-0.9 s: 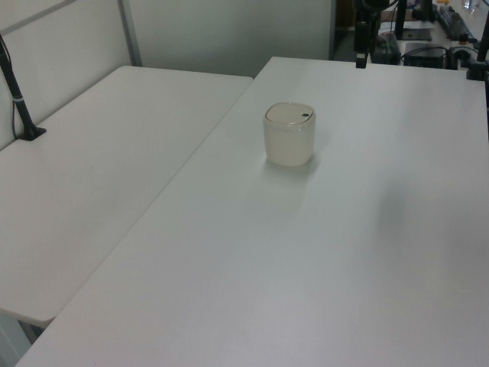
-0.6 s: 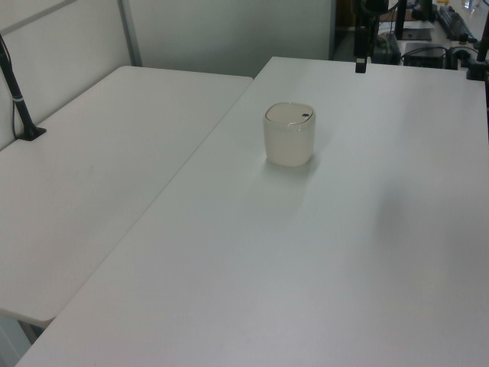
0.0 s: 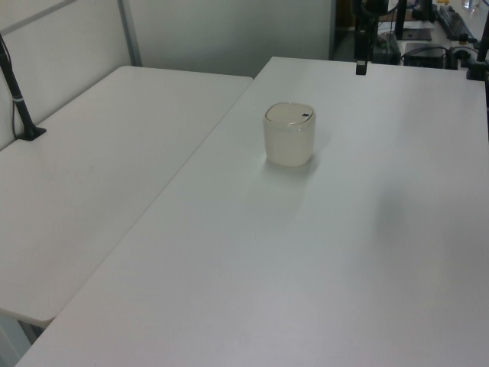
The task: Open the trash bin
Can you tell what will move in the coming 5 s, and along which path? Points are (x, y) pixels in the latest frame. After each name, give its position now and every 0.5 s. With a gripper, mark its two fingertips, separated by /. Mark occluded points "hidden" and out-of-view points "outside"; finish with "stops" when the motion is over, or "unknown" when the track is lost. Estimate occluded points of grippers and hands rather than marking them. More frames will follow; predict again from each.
gripper: (367, 60)/(361, 74) (364, 70)/(364, 71) (356, 71)/(356, 71) (323, 89)/(323, 89) (305, 101)/(305, 102) (300, 113)/(300, 113) (302, 115)/(301, 115) (302, 102)/(302, 103) (332, 70)/(332, 70) (350, 65)/(350, 66) (359, 69)/(356, 74)

